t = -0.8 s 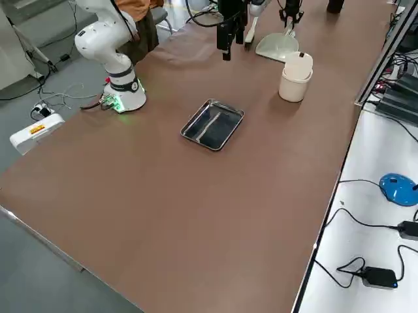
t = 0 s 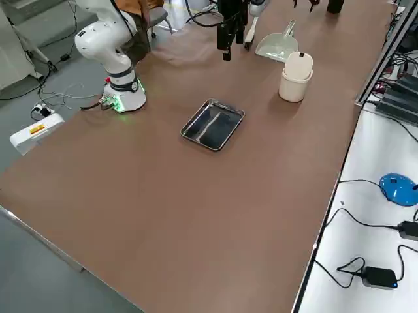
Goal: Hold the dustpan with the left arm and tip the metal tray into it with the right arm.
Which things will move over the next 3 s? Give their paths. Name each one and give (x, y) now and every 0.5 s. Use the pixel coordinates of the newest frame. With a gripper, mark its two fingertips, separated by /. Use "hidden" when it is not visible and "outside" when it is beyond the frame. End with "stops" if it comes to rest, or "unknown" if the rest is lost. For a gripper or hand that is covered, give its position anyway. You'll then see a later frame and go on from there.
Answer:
robot's left gripper: (310, 7)/(295, 4) outside outside outside outside outside outside

